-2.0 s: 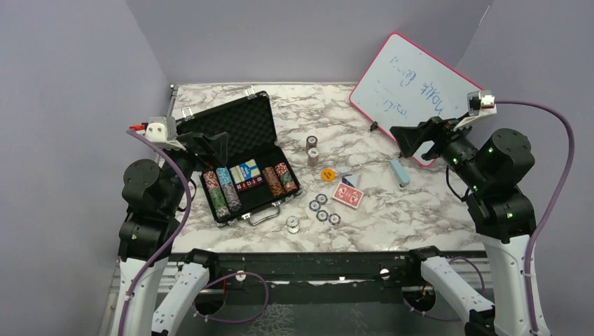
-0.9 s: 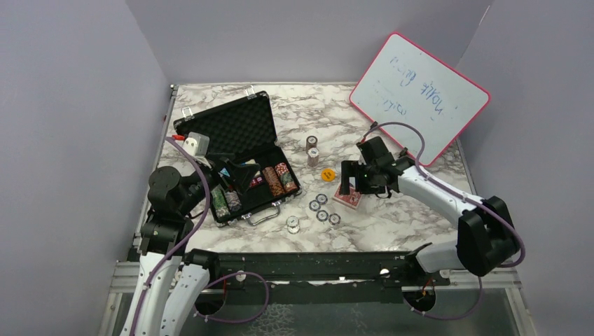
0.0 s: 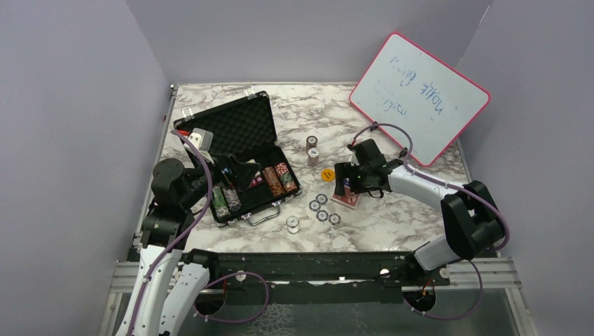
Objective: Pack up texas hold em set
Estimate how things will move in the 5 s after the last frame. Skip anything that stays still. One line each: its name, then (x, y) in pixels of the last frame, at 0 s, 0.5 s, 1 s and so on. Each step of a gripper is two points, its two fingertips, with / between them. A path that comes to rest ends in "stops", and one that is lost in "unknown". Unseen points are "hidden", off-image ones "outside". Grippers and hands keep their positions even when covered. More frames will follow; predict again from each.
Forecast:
red playing card deck: (346, 197) (344, 199) (342, 199) (333, 196) (321, 194) (309, 191) (281, 181) (257, 182) (255, 187) (254, 192) (253, 196)
robot's left gripper: (237, 156)/(260, 163) (238, 153)/(261, 158) (240, 153)/(262, 156) (252, 162)/(271, 162) (291, 190)/(307, 187) (308, 187)/(311, 185) (291, 181)/(292, 180) (243, 179)/(244, 178) (243, 186)/(245, 185) (243, 192)/(253, 184) (235, 194)/(250, 183)
robot's right gripper: (336, 193)/(358, 190) (336, 203)/(357, 199) (336, 206)/(353, 201) (335, 194)/(352, 188) (320, 198)/(331, 186) (315, 204)/(324, 190) (315, 188)/(333, 176) (321, 193)/(339, 190) (322, 191)/(340, 190) (325, 192)/(343, 191) (326, 193)/(344, 192)

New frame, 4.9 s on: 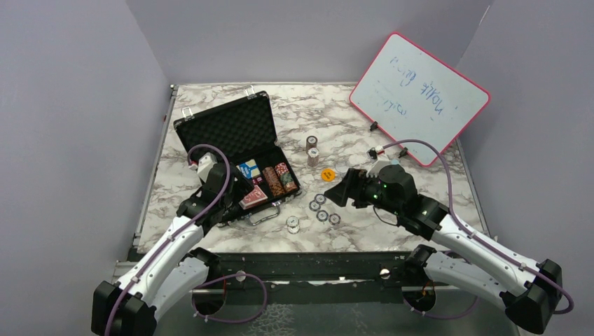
robot's left gripper: (235, 195)/(251, 182) (238, 198)/(246, 193) (245, 196)/(248, 193) (241, 194)/(252, 188) (243, 196)/(247, 194) (244, 191)/(250, 188) (248, 168)/(269, 164) (252, 172)/(273, 169) (253, 173)/(274, 170) (257, 170)/(277, 170) (278, 166)/(292, 179)
robot's right gripper: (326, 192)/(344, 192) (328, 193)/(346, 193) (328, 193)/(347, 193) (328, 194)/(347, 194) (328, 194)/(347, 194) (326, 191)/(347, 191) (308, 170)/(330, 168) (303, 160)/(322, 158) (308, 158)/(317, 157) (314, 152)/(324, 150) (307, 172)/(314, 167)

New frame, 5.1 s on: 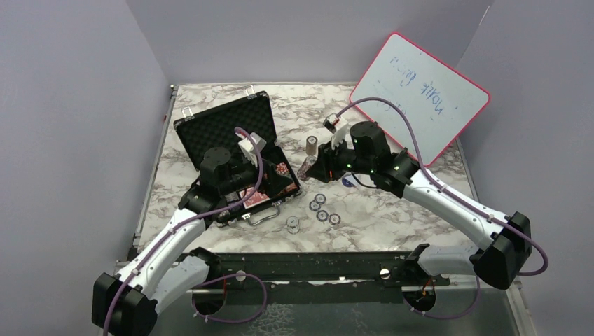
pink poker chip stack: (305, 169) (301, 176) (297, 182) (295, 184) (293, 178) (292, 175) (291, 175) (291, 175) (290, 175) (286, 173) hidden
robot's left gripper: (278, 166)/(292, 179) (293, 179)/(298, 195) (299, 190)/(301, 201) (299, 193)/(301, 200) (295, 182)/(300, 188) (295, 180)/(300, 185) (291, 179)/(298, 186) (292, 179)/(298, 185) (294, 180)/(299, 184) (283, 181)/(290, 182) (266, 166)/(274, 162)
robot's right gripper: (308, 172)/(314, 166) (302, 190)/(305, 184) (300, 194)/(302, 187) (299, 193)/(301, 185) (294, 178)/(301, 175) (289, 171)/(296, 170) (290, 172)/(296, 171) (290, 174)/(295, 172) (290, 176)/(295, 174) (299, 165)/(317, 162) (324, 169)/(343, 169)

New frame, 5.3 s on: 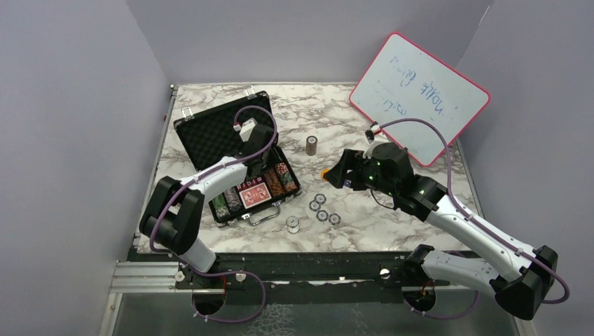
brown poker chip stack: (311, 145) (311, 145) (311, 145) (311, 145) (311, 145) hidden hidden hidden (309, 153) (304, 161) (299, 170)
robot's left gripper: (269, 161)/(277, 157) (270, 158)/(278, 154) (277, 160)/(285, 156) (275, 161)/(286, 154) (272, 154)/(285, 148) (252, 147)/(269, 142) (250, 161)/(268, 156) (257, 161)/(274, 157) (264, 158)/(288, 163) (292, 170)/(303, 185) (300, 183)/(303, 191)
robot's right gripper: (325, 175)/(345, 175) (328, 178)/(347, 179) (328, 180)/(348, 180) (328, 180)/(348, 180) (327, 179)/(347, 179) (305, 158)/(328, 157) (303, 147)/(321, 145) (308, 143)/(318, 141) (306, 150)/(315, 147) (300, 172)/(304, 166) (301, 184)/(302, 178)

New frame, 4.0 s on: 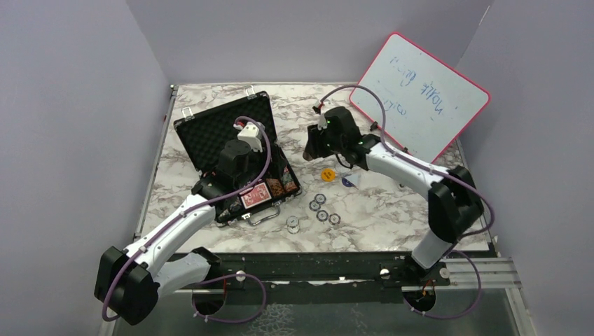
brown poker chip stack: (309, 152) (304, 161) (299, 170) (294, 178) hidden hidden hidden hidden hidden hidden hidden
robot's left gripper: (263, 158)/(286, 161) (291, 170)/(303, 184) (300, 184)/(303, 190) (292, 181)/(298, 186) (258, 164)/(266, 159) (260, 154)/(269, 150) (260, 160)/(269, 156) (260, 164)/(269, 160) (261, 164)/(271, 160) stops
robot's right gripper: (307, 150)/(316, 147) (300, 171)/(304, 165) (301, 184)/(302, 177) (308, 176)/(319, 160) (326, 185)/(342, 178) stops

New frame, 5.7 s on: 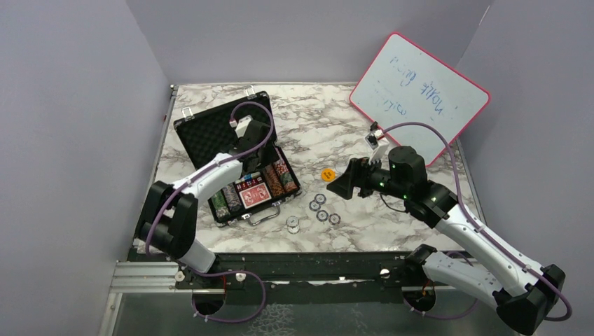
robot's left gripper: (258, 164)/(274, 156) (246, 146)/(271, 143) (242, 159)/(268, 159) (244, 150)/(270, 151) (245, 153)/(271, 153) (220, 125)/(250, 121) (176, 122)/(206, 106) (164, 128)/(192, 109) (167, 129)/(195, 110) (183, 123)/(213, 110) (195, 120)/(225, 111)
robot's right gripper: (328, 186)/(345, 180) (331, 186)/(351, 183) (341, 180)/(366, 180) (341, 177)/(361, 180) (342, 174)/(359, 176) (318, 170)/(335, 168) (252, 193)/(268, 185) (246, 198)/(260, 187) (247, 196)/(266, 183) (314, 168)/(336, 166) (332, 166)/(352, 167)

